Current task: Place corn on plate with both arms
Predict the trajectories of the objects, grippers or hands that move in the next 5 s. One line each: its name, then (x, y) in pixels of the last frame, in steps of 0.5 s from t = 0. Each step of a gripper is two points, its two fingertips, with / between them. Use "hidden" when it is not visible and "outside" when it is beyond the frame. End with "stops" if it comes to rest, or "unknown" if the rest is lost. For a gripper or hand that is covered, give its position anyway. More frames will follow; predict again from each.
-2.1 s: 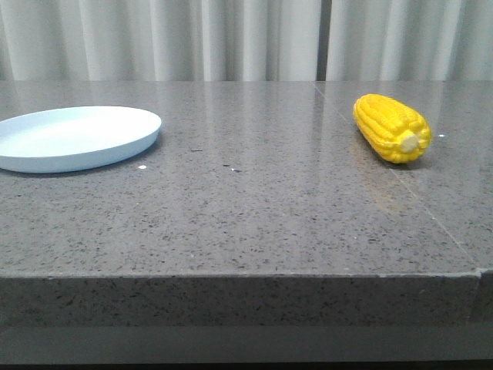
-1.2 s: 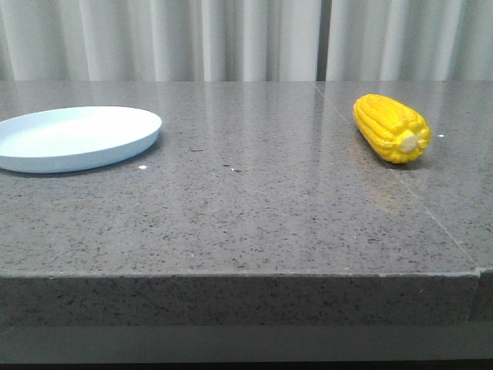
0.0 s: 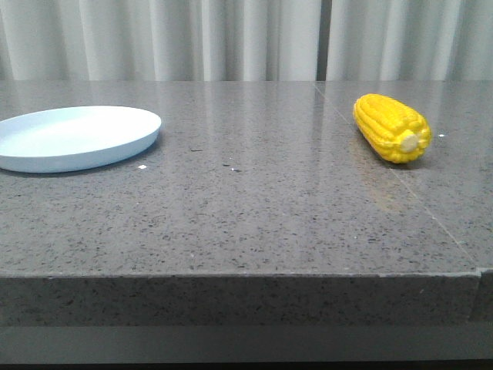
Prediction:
light blue plate: (72, 139) (72, 139) (72, 139) (72, 139) (72, 139) (72, 139) (72, 139) (91, 128) (145, 91) (215, 132) (227, 145)
left gripper: outside outside outside outside outside (16, 138)/(0, 139) (17, 150)/(0, 151) (17, 129)/(13, 130) (70, 77)/(58, 76) (141, 120)/(127, 119) (139, 85)/(108, 90)

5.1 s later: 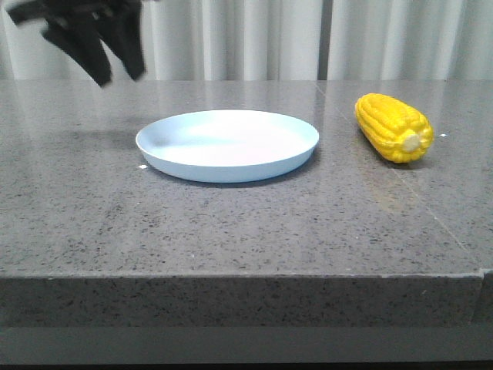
yellow corn cob: (393, 128) (393, 128) (393, 128) (393, 128) (393, 128) (393, 128) (393, 128) (393, 128) (393, 128) (367, 122) (308, 107)
left gripper: (137, 78)/(104, 84) (55, 42)/(39, 45) outside outside outside outside outside outside outside outside outside
right gripper: outside outside outside outside outside outside outside outside outside (336, 114)/(401, 124) (279, 100)/(338, 106)

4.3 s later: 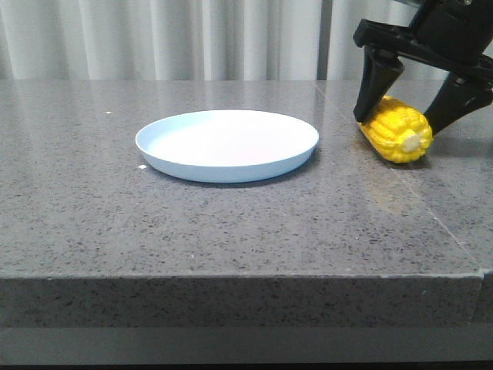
yellow corn cob: (393, 128) (333, 113) (274, 99) (238, 103) (239, 128) stops
right gripper: (360, 119)/(428, 132) (303, 106)/(365, 114) (247, 92)/(302, 96) (212, 95)/(264, 100) (207, 96)/(261, 110) (199, 19)/(249, 43) (196, 0)/(249, 32) outside outside outside outside

